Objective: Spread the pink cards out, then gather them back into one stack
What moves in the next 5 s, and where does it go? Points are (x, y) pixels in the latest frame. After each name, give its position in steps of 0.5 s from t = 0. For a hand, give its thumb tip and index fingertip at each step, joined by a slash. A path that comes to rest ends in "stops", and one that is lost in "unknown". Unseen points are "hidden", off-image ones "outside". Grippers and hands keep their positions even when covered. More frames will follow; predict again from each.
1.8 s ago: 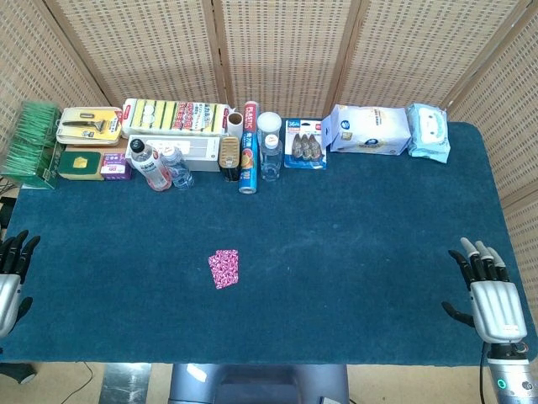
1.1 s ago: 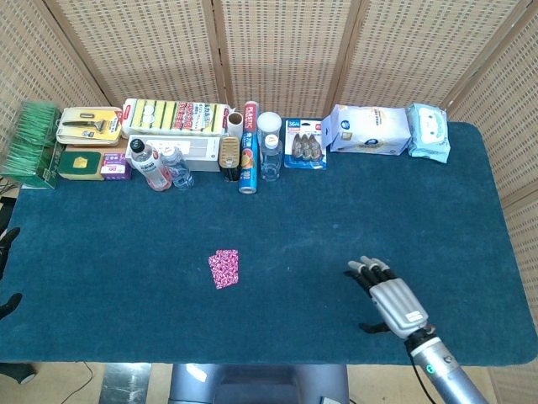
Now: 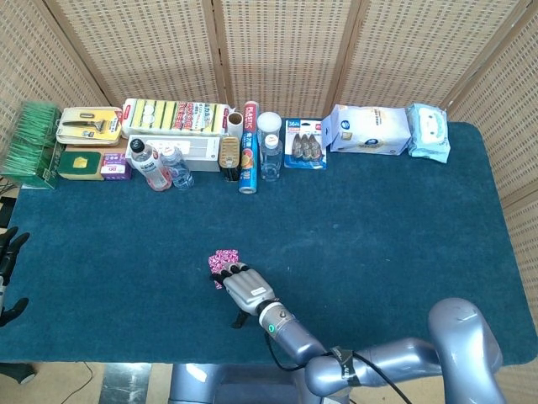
pink patterned card: (223, 271) (223, 271) (229, 265) (247, 251) (269, 238) (287, 229) stops
pink patterned card: (225, 268) (225, 268) (228, 266) (232, 263) (232, 263) (232, 263) (232, 263) (232, 263) (238, 261) (244, 256) (245, 256)
left robot hand: (26, 300)/(29, 234) (28, 300)/(31, 234) (30, 300)/(33, 234) (30, 300)/(34, 234) (30, 300)/(34, 235) (32, 302)/(36, 237) (34, 304)/(40, 239) stops
right robot hand: (233, 326)/(211, 276) (234, 324)/(212, 276) (246, 320)/(225, 274) (263, 306)/(244, 260) (278, 292)/(264, 247) (291, 276)/(282, 231) (256, 297)/(243, 247) (243, 312)/(227, 267) (254, 313)/(238, 268) (267, 301)/(255, 255) (262, 299)/(249, 254)

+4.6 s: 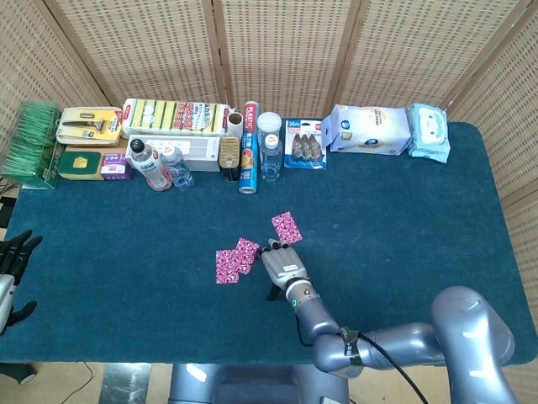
pink patterned card: (245, 256) (245, 256) (246, 255) (254, 257) (259, 258) (265, 260) stops
right robot hand: (269, 299)/(258, 252) (261, 299)/(247, 254) (262, 300)/(249, 256) (271, 298)/(258, 253) (269, 301)/(255, 257) (277, 304)/(261, 261) (284, 297)/(265, 252) (292, 284)/(272, 238) (300, 266)/(280, 221) (293, 257)/(269, 215) (290, 252)/(263, 212)

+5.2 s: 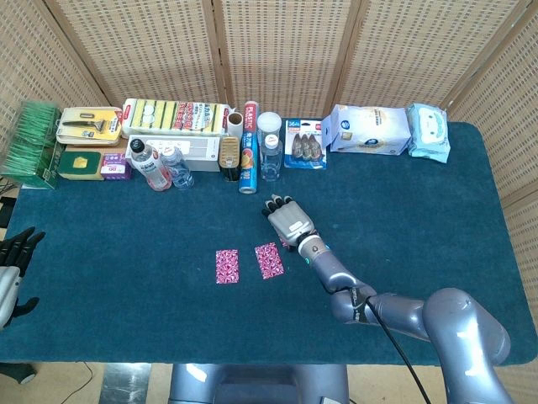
pink patterned card: (287, 229) (287, 229) (287, 230) (289, 231) (292, 232) (294, 239) (289, 251) (279, 258) (275, 259) stops
right robot hand: (289, 251)/(263, 212) (296, 247)/(272, 211) (296, 247)/(273, 211) (297, 247)/(275, 211) (300, 249)/(278, 212) (303, 256)/(282, 218) (297, 269)/(278, 229) (287, 276)/(269, 235) (280, 277)/(261, 236) stops

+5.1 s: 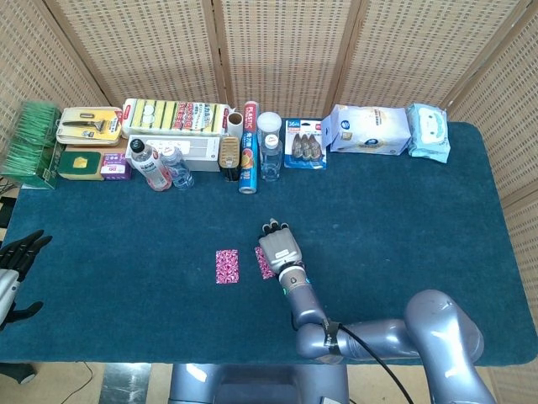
left robot hand: (42, 303)/(51, 237) (41, 303)/(50, 237) (40, 304)/(50, 238) (37, 302)/(44, 235) (35, 302)/(41, 235) (33, 302)/(38, 235) stops
right robot hand: (280, 278)/(261, 236) (276, 281)/(258, 240) (256, 290)/(237, 248) (240, 290)/(223, 244) (238, 289)/(224, 242) (237, 290)/(225, 244) (236, 289)/(226, 243) (233, 290)/(223, 245) stops

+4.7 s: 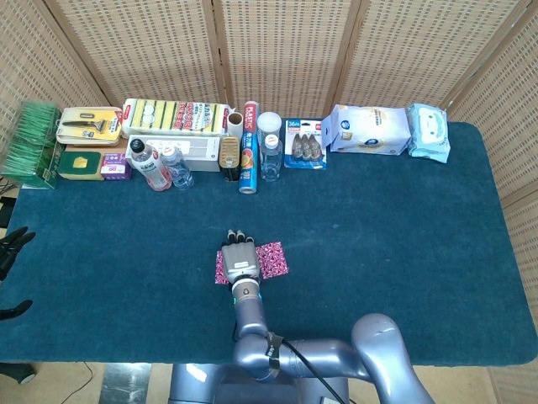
pink patterned card: (227, 267) (228, 266) (231, 265) (241, 264) (259, 263) (267, 266) (271, 262) (274, 260) stops
right robot hand: (231, 290)/(224, 244) (232, 288)/(225, 243) (235, 286)/(227, 242) (245, 283)/(236, 239) (263, 280)/(251, 237) (270, 279)/(256, 238) (274, 274)/(260, 232) (277, 269)/(264, 227) (279, 269)/(266, 227) (280, 270)/(266, 229) (282, 271)/(269, 230)

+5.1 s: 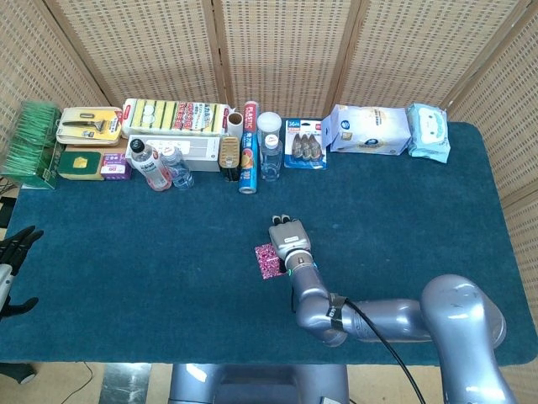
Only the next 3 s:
left robot hand: (37, 299)/(43, 231) (36, 299)/(42, 231) (36, 300)/(42, 232) (35, 300)/(41, 231) (35, 299)/(41, 231) (33, 301)/(39, 234) (30, 312)/(37, 247)
right robot hand: (282, 271)/(270, 231) (282, 272)/(270, 231) (282, 274)/(269, 231) (281, 275)/(268, 232) (282, 275)/(268, 231) (284, 263)/(261, 215) (353, 248)/(335, 200)

